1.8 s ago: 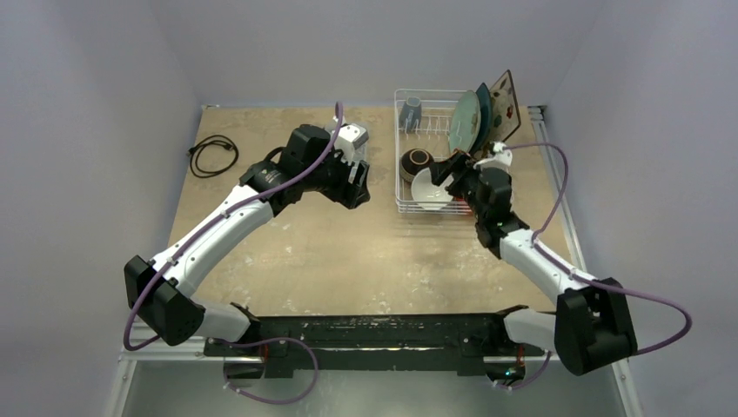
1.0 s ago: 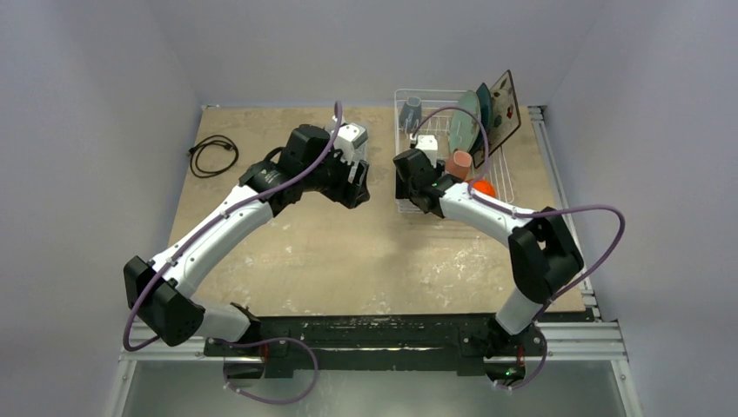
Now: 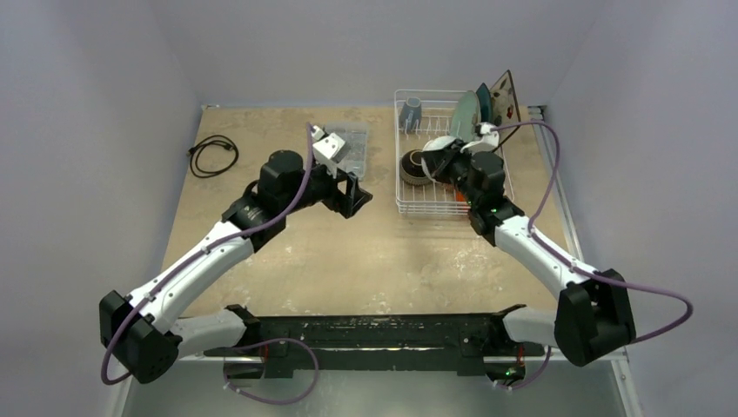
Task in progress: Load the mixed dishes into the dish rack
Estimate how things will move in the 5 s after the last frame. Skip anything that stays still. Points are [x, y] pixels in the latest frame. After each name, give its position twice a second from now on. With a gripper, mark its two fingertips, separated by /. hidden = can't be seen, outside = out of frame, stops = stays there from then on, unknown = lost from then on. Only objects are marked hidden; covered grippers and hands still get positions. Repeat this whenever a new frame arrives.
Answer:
white bowl: [439, 158] [398, 157] [356, 156] [361, 182] [364, 190] [360, 197] [346, 200] [332, 191] [343, 167] [343, 161] [339, 161]
left gripper: [348, 217]/[371, 197] [344, 202]/[359, 188] [339, 187]/[346, 180] [326, 203]/[336, 186] [332, 202]/[344, 187] [338, 203]/[351, 194] [323, 206]/[333, 197] [309, 198]/[319, 189] [326, 178]/[337, 170] [324, 174]/[333, 163] [322, 177]/[332, 166]
right gripper: [422, 155]/[434, 175] [388, 170]/[402, 173] [355, 185]/[370, 171] [349, 209]/[359, 198] [350, 220]/[359, 208] [350, 236]/[358, 214] [339, 257]/[353, 208] [348, 254]/[371, 246] [381, 203]/[399, 184] [354, 200]/[366, 179] [340, 190]/[360, 174]

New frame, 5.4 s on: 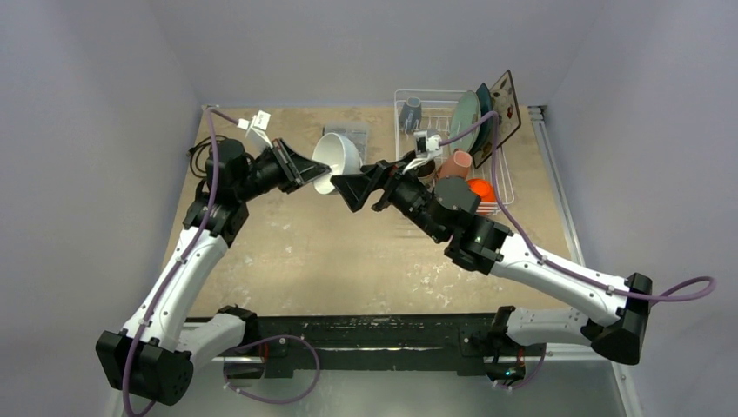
left gripper: [321, 180]/[331, 169] [320, 179]/[330, 168] [318, 180]/[329, 169] [317, 181]/[327, 170] [315, 182]/[326, 171] [314, 184]/[324, 172] [312, 185]/[323, 173] stops
right gripper: [331, 179]/[360, 168] [331, 175]/[359, 165] [336, 175]/[363, 167] [344, 176]/[368, 170] [351, 177]/[373, 173] [358, 178]/[379, 176] [365, 180]/[384, 179] [372, 181]/[389, 182] [379, 182]/[394, 185] [386, 183]/[400, 188] [386, 189]/[401, 190]

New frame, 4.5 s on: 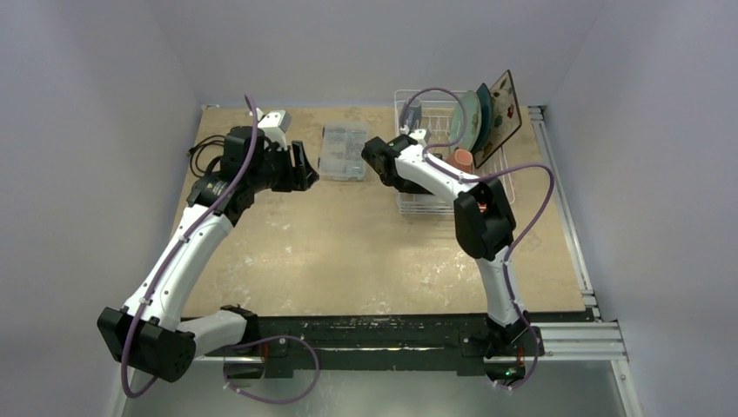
pink mug: [459, 164] hidden hidden hidden hidden hidden hidden hidden [444, 184] stops
orange bowl: [477, 195] [475, 199] [472, 203] [469, 206] stops
white wire dish rack: [452, 152] [449, 155] [447, 158] [444, 161] stops
pale green plate: [465, 122] [463, 125] [461, 129] [459, 132] stops
dark teal plate: [482, 118] [480, 121] [478, 124] [476, 127] stops
left gripper: [308, 189]/[318, 176] [309, 189]/[319, 177] [310, 189]/[321, 178] [310, 190]/[322, 179] [311, 190]/[323, 180] [313, 190]/[324, 180] [314, 190]/[325, 182] [316, 191]/[327, 183] [318, 193]/[331, 185] [320, 199]/[335, 190] [319, 199]/[333, 190]
right gripper: [386, 183]/[400, 188] [386, 189]/[401, 190] [385, 195]/[402, 193] [385, 201]/[403, 195] [384, 207]/[404, 198] [393, 195]/[411, 193] [398, 189]/[415, 190] [398, 189]/[415, 189] [417, 180]/[437, 181] [430, 181]/[448, 187] [430, 183]/[448, 188]

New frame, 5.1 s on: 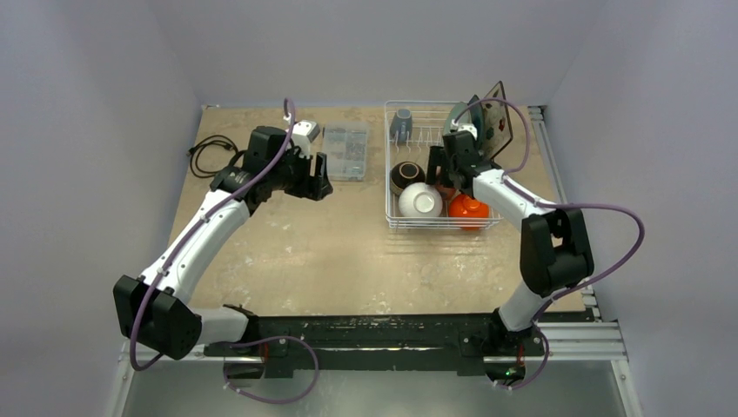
white bowl: [420, 202] [419, 202] [413, 202] [414, 202] [417, 202] [421, 202] [424, 202] [427, 202] [430, 202] [433, 202] [436, 203]
pink mug: [444, 184] [444, 185] [443, 190] [439, 191] [434, 190] [429, 189] [424, 189] [420, 188] [415, 188] [410, 187] [405, 186]
right gripper: [430, 183]/[447, 188] [432, 184]/[447, 188] [431, 188]/[447, 190] [428, 188]/[444, 190] [424, 188]/[439, 191] [420, 187]/[435, 191] [416, 187]/[431, 191] [412, 186]/[426, 191] [409, 186]/[422, 192] [405, 185]/[417, 192] [401, 185]/[413, 192]

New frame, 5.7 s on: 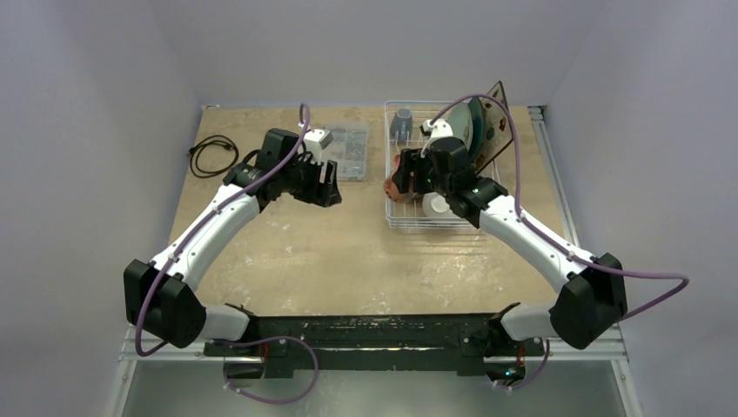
pink mug: [399, 185] [404, 174] [409, 163] [414, 152] [420, 141] [425, 130] [430, 119] [435, 107] [434, 110] [433, 112] [426, 115]
right gripper: [395, 184]/[407, 192] [400, 175]/[412, 181] [405, 165]/[418, 170] [409, 156]/[423, 158] [414, 146]/[428, 147] [418, 137]/[434, 136] [423, 127]/[439, 124] [427, 118]/[444, 113] [427, 119]/[444, 116] [426, 120]/[443, 117] [397, 115]/[441, 112]

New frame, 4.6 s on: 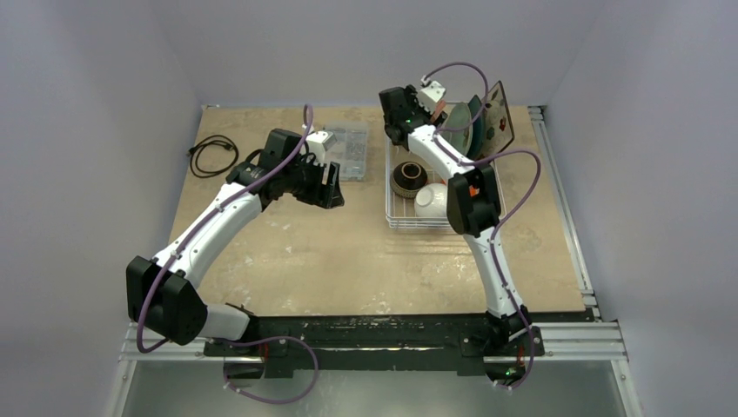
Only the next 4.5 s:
right gripper: [426, 120]/[443, 118] [392, 114]/[441, 111] [414, 148]/[434, 150] [430, 176]/[452, 182] [434, 192]/[457, 201] [431, 196]/[456, 206] [434, 195]/[458, 210] [437, 187]/[459, 213] stops

